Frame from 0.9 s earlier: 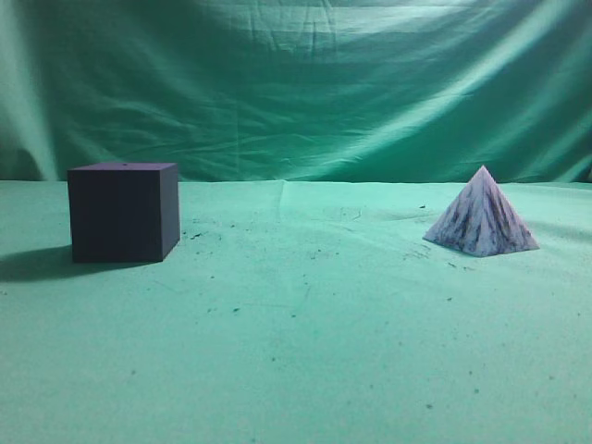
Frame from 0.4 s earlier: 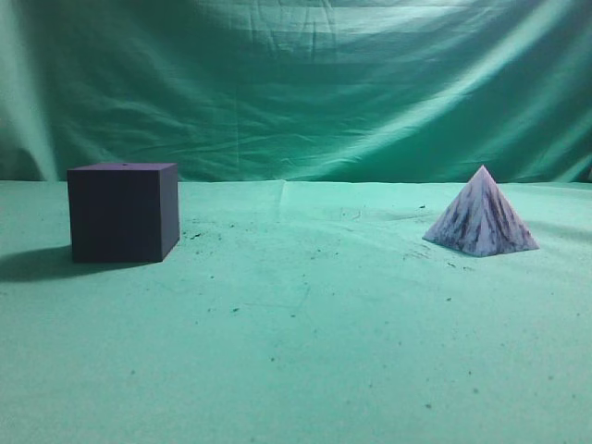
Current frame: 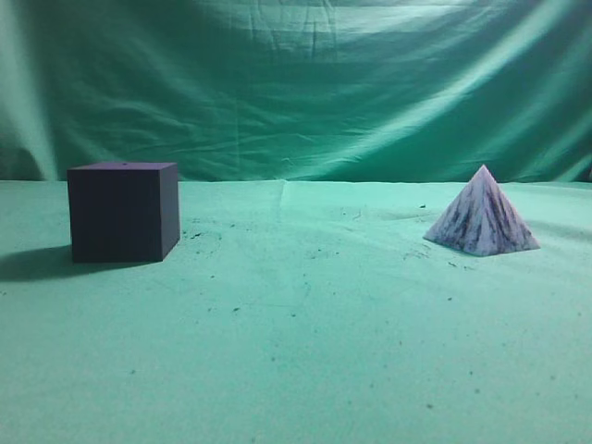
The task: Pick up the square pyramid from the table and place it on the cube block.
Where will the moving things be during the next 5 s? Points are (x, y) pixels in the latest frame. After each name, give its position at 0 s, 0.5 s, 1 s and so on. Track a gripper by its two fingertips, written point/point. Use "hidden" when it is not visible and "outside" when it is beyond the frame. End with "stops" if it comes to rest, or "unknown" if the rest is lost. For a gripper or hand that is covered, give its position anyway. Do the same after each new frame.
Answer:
marbled square pyramid: (481, 219) (481, 219) (481, 219) (480, 219) (478, 219) (476, 218) (445, 145) (302, 21) (141, 55) (139, 129) (130, 126)
black robot gripper: outside outside outside outside outside outside (426, 175)/(495, 171) (276, 39)/(354, 45) (110, 73)/(200, 78) (114, 161)/(191, 151) (93, 134)/(190, 130)

